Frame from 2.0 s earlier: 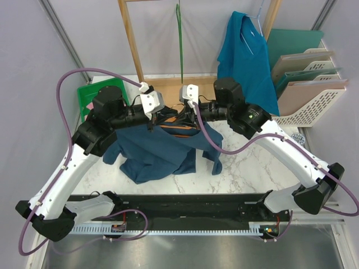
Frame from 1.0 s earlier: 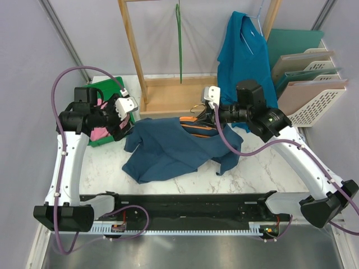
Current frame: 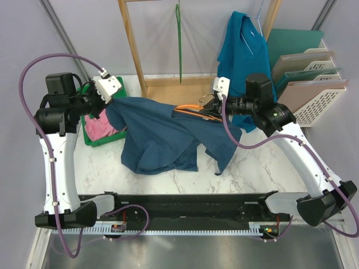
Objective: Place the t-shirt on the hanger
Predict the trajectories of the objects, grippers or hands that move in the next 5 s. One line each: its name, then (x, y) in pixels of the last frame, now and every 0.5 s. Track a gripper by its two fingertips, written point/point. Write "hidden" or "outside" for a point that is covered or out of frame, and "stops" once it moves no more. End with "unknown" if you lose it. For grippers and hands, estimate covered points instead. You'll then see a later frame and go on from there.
dark blue t-shirt: (167, 133) (174, 138) (172, 142) (165, 146) (167, 146) (163, 141) (160, 134) (162, 128) (162, 122) (162, 125) (166, 124)
orange hanger: (194, 112) (193, 113) (187, 116) (180, 118) (180, 119) (172, 110) (164, 103) (162, 98) (162, 89) (161, 92) (157, 99)
robot's left gripper: (110, 100)/(110, 100) (114, 97)/(123, 110) (168, 103)/(171, 120) (182, 115)/(182, 122) (177, 119)/(177, 123) (159, 108)/(159, 108) (159, 105)/(159, 105) (158, 110)/(158, 110) (155, 93)/(155, 93) (154, 94)/(154, 94) (153, 105)/(153, 105)
robot's right gripper: (201, 109)/(201, 109) (200, 108)/(200, 108) (186, 115)/(186, 115) (181, 117)/(181, 117) (183, 117)/(183, 117) (207, 119)/(216, 100) (214, 117)/(223, 103) (229, 91)/(229, 91) (230, 86)/(234, 76) (225, 120)/(231, 110) (247, 82)/(247, 82)

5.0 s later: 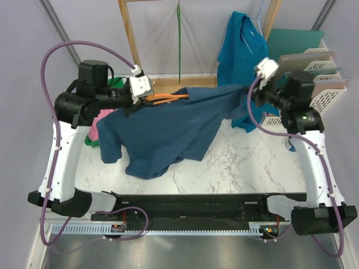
dark blue t-shirt: (166, 125) (171, 115) (171, 128) (171, 125) (174, 126) (173, 129) (170, 128) (166, 127) (168, 131) stops
orange hanger: (158, 99) (153, 94) (158, 118) (156, 109) (161, 114) (165, 114) (166, 108) (168, 102) (171, 105) stops
robot's left gripper: (153, 103)/(153, 103) (151, 97)/(151, 97) (157, 119)/(157, 119) (154, 106)/(154, 106) (157, 113)/(157, 113) (167, 133)/(167, 133) (163, 106)/(163, 106) (165, 102)/(165, 102) (169, 110)/(169, 110) stops
robot's right gripper: (243, 88)/(243, 88) (249, 78)/(249, 78) (249, 76)/(249, 76) (251, 85)/(251, 85) (253, 82)/(253, 82) (252, 84)/(252, 84) (243, 103)/(251, 92) (244, 127)/(255, 115) (224, 117)/(235, 98) (229, 111)/(236, 97) (224, 115)/(233, 97)

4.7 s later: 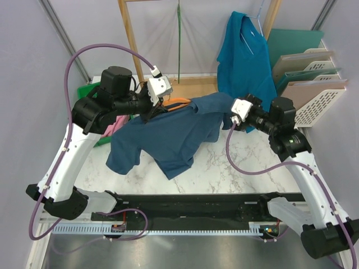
dark blue t-shirt: (167, 132) (167, 133) (166, 136) (172, 133) (172, 127) (176, 135) (182, 138) (175, 130) (178, 138) (176, 134) (175, 131)
orange hanger: (171, 105) (171, 105) (167, 114) (160, 118) (159, 107) (169, 125) (183, 136) (173, 107) (179, 119) (178, 111) (176, 104)
robot's left gripper: (168, 110)/(168, 110) (169, 110)/(169, 110) (162, 117)/(162, 117) (156, 116)/(156, 116) (162, 124)/(162, 124) (166, 129)/(166, 129) (173, 121)/(173, 121) (170, 111)/(170, 111) (174, 120)/(174, 120) (171, 109)/(171, 109) (172, 110)/(172, 110)
robot's right gripper: (229, 116)/(238, 98) (225, 117)/(232, 101) (236, 94)/(236, 94) (236, 91)/(236, 91) (236, 100)/(236, 100) (237, 100)/(237, 100) (239, 102)/(239, 102) (238, 103)/(238, 103) (237, 108)/(241, 98) (245, 107)/(253, 98) (218, 108)/(228, 101)

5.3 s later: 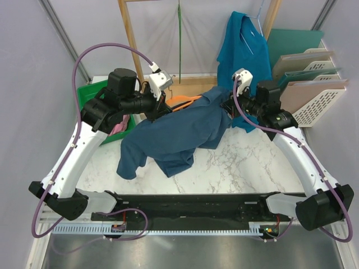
dark blue t-shirt: (175, 131) (174, 131) (176, 133) (179, 136) (182, 139) (188, 143) (187, 142) (193, 138) (204, 154) (202, 159) (198, 159)
orange hanger: (176, 104) (175, 103) (179, 106) (184, 110) (191, 112) (198, 115) (197, 114) (196, 114) (193, 148) (191, 160) (189, 158)
robot's left gripper: (172, 110)/(172, 110) (168, 108)/(168, 108) (167, 102)/(167, 102) (175, 115)/(175, 115) (185, 114)/(185, 114) (193, 121)/(193, 121) (192, 119)/(193, 120) (169, 103)/(172, 131) (180, 141)/(169, 156) (184, 146)/(174, 155) (187, 153)/(181, 157)
robot's right gripper: (221, 104)/(221, 104) (228, 116)/(228, 116) (231, 122)/(231, 122) (230, 110)/(238, 95) (216, 116)/(221, 98) (207, 119)/(209, 103) (206, 113)/(206, 113) (209, 116)/(209, 116) (206, 150)/(206, 150) (205, 160)/(205, 160) (202, 156)/(202, 156)

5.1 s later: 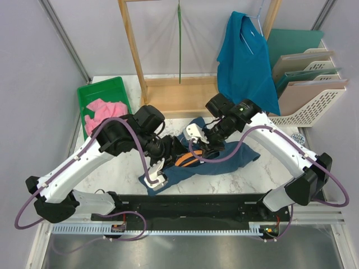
dark blue t-shirt: (198, 159) (197, 158) (197, 156) (198, 148) (198, 134) (197, 123) (208, 118) (226, 122) (242, 126) (237, 124) (231, 99)
orange hanger: (189, 158) (189, 157) (191, 149) (198, 128) (205, 106) (209, 95) (221, 89) (243, 88) (261, 86) (248, 75) (249, 48)
green hanger: (180, 39) (180, 39) (180, 39) (180, 39) (180, 39) (180, 39) (181, 38) (183, 34) (185, 31) stops
robot's left gripper: (187, 153)/(182, 156) (187, 149)/(182, 152) (185, 142)/(185, 142) (186, 113)/(182, 135) (136, 108)/(144, 122) (147, 112)/(147, 112) (121, 91)/(134, 102) (183, 140)/(188, 162) (178, 131)/(187, 151) (176, 128)/(187, 148) (170, 127)/(182, 147)
robot's right gripper: (202, 155)/(202, 155) (202, 157)/(202, 157) (205, 146)/(205, 146) (207, 132)/(207, 132) (217, 111)/(217, 111) (222, 100)/(222, 100) (231, 87)/(231, 87) (236, 65)/(236, 65) (269, 99)/(269, 99) (257, 93)/(257, 93) (258, 72)/(258, 72)

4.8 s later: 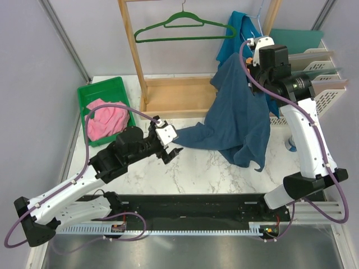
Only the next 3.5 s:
dark blue t-shirt: (236, 115) (226, 82) (219, 73) (218, 73) (221, 75) (226, 76) stops
orange hanger: (251, 67) (247, 27) (240, 19) (240, 16) (239, 19) (240, 22) stops
green hanger: (185, 27) (180, 35) (185, 38) (182, 37) stops
robot's left gripper: (171, 127)/(183, 147) (170, 128)/(182, 148) (168, 128)/(180, 148) (166, 127)/(178, 147) (164, 129)/(177, 148) (164, 130)/(177, 149) (153, 115)/(167, 126) (138, 130)/(153, 135)
robot's right gripper: (258, 81)/(258, 81) (253, 43)/(253, 43) (244, 29)/(244, 29) (244, 24)/(244, 24) (240, 25)/(245, 24) (237, 20)/(262, 13) (256, 45)/(285, 34) (232, 139)/(247, 127)

